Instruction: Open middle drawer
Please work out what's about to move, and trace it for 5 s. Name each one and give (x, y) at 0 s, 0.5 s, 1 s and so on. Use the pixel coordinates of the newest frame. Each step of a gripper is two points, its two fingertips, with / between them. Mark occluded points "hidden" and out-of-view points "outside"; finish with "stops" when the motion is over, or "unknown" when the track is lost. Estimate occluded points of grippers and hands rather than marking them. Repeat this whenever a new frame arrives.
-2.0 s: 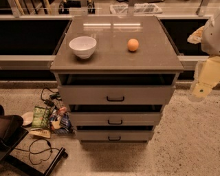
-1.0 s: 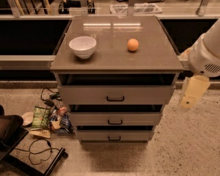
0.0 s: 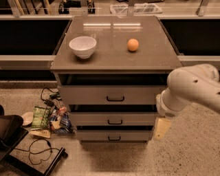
grey drawer with black handle: (115, 116) (115, 116) (115, 116) (115, 116) (115, 116) (115, 116) (115, 116) (115, 116) (115, 116) (115, 118) (115, 122)
robot gripper: (157, 140)/(155, 132) (153, 143)/(151, 135) (148, 146)/(147, 138) (145, 148)/(144, 140) (145, 148)/(144, 140) (145, 147)/(144, 138) (143, 143)/(143, 134) (142, 141)/(141, 132) (139, 134)/(139, 128) (140, 129)/(140, 125) (141, 131)/(141, 128)

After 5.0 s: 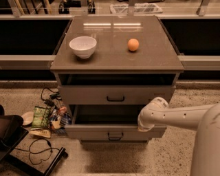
grey drawer with black handle: (115, 122) (115, 123) (115, 123) (115, 126) (115, 129) (115, 129) (115, 129) (115, 129) (115, 132) (115, 137) (116, 138)
robot gripper: (141, 131)/(141, 128) (141, 145)/(141, 136) (141, 145)/(141, 137) (144, 147)/(144, 141) (145, 148)/(145, 144) (145, 149)/(145, 144) (143, 154)/(143, 145) (145, 161)/(144, 151) (146, 163)/(146, 156) (147, 165)/(147, 161) (147, 166)/(147, 162)

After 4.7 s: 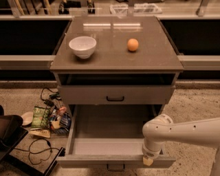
robot gripper: (147, 165)/(147, 161) (147, 166)/(147, 162) (146, 167)/(146, 163) (146, 169)/(146, 165) (146, 171)/(146, 167) (147, 173)/(147, 169) (147, 173)/(147, 170) (146, 174)/(146, 170) (145, 175)/(146, 171) (145, 175)/(145, 172) outside

